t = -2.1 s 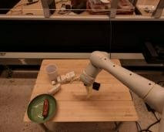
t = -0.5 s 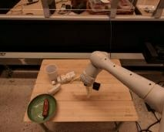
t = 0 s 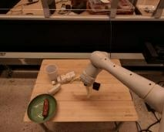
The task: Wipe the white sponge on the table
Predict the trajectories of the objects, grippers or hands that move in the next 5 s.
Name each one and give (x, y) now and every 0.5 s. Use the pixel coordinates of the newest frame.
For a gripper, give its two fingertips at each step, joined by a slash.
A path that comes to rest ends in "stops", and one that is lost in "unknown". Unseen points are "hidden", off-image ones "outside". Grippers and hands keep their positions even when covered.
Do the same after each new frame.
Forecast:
white sponge: (55, 89) (55, 89) (55, 89) (55, 89) (55, 89) (55, 89) (55, 90) (60, 91) (70, 93) (75, 99) (78, 104)
robot's right gripper: (86, 96)/(71, 84) (83, 88)/(71, 75) (81, 86)/(70, 72) (71, 87)/(58, 74) (62, 92)/(48, 81) (60, 94)/(46, 84) (57, 93)/(49, 87) (58, 88)/(58, 88) (69, 92)/(69, 91) (74, 95)/(73, 95) (76, 104)/(75, 103)

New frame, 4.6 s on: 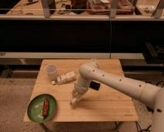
white sponge: (76, 100) (79, 105) (82, 110) (84, 102) (75, 98) (72, 100) (76, 105) (80, 105) (83, 100) (74, 97) (70, 105)
robot's right gripper: (75, 97)/(74, 97) (76, 105)/(75, 104) (83, 107)/(82, 107) (86, 99)/(85, 98) (76, 97)/(76, 97) (66, 99)/(66, 99) (75, 105)/(74, 104) (83, 104)/(82, 103) (84, 98)/(84, 97) (73, 94)/(72, 94) (70, 102)/(69, 102)

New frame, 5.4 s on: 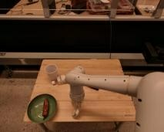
white sponge: (77, 111) (85, 110) (84, 102) (73, 102) (72, 111) (81, 114) (87, 111) (81, 106) (71, 105) (72, 112) (79, 116)
robot's right gripper: (77, 108)/(76, 108) (87, 107)/(86, 107) (86, 99)/(86, 98) (72, 100)/(71, 99) (73, 109)/(72, 109) (83, 113)/(82, 113) (90, 110)/(89, 109) (83, 101)/(82, 101) (71, 101)/(70, 101) (73, 109)/(72, 109) (80, 114)/(79, 113)

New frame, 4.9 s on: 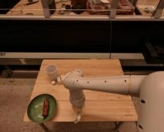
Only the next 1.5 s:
white sponge: (78, 116) (84, 115) (87, 111) (81, 102)
robot's right gripper: (79, 113)/(78, 113) (86, 113)/(85, 113) (89, 109)/(88, 108) (79, 99)/(78, 98)

